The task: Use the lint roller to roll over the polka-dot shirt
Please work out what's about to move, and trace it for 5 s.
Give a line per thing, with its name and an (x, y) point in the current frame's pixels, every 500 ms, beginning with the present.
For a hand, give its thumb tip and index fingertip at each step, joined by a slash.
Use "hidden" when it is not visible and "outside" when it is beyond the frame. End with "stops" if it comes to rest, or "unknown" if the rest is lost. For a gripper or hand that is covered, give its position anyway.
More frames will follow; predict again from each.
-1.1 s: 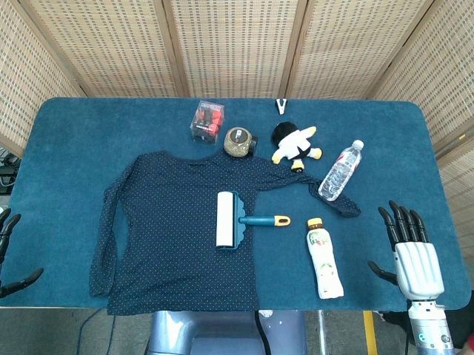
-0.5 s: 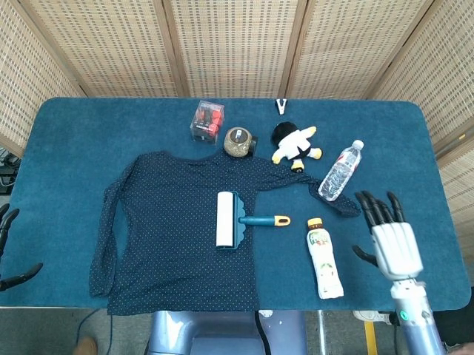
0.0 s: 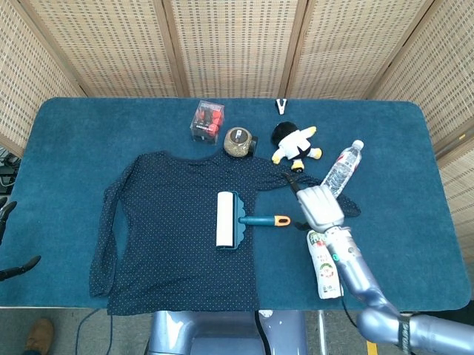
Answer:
teal and white lint roller: (241, 220) (241, 220) (241, 220) (241, 220) (240, 220) (227, 220) (206, 218) (194, 226) (227, 209) (246, 198) (213, 218)
left robot hand: (40, 257)/(16, 202) (39, 253)/(15, 198) (40, 253)/(17, 198) (41, 252)/(19, 198) (41, 252)/(18, 197) (40, 252)/(17, 197) (40, 251)/(17, 196) stops
right robot hand: (293, 223)/(284, 173) (261, 236)/(250, 197) (265, 231)/(258, 203) (266, 229)/(258, 205) (264, 226)/(259, 210) (245, 221)/(242, 209) (216, 214)/(213, 205) (200, 223)/(196, 213) (233, 209)/(229, 199) (249, 199)/(246, 189) (217, 221)/(214, 211)

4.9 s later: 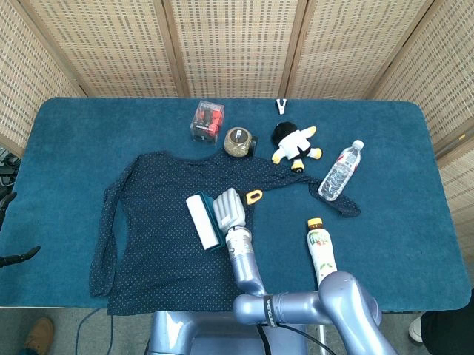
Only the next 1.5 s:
teal and white lint roller: (216, 216) (203, 226) (241, 204) (255, 198)
right robot hand: (220, 219)/(216, 209) (207, 228)/(204, 218) (244, 209)/(241, 198) (260, 202)/(256, 191)

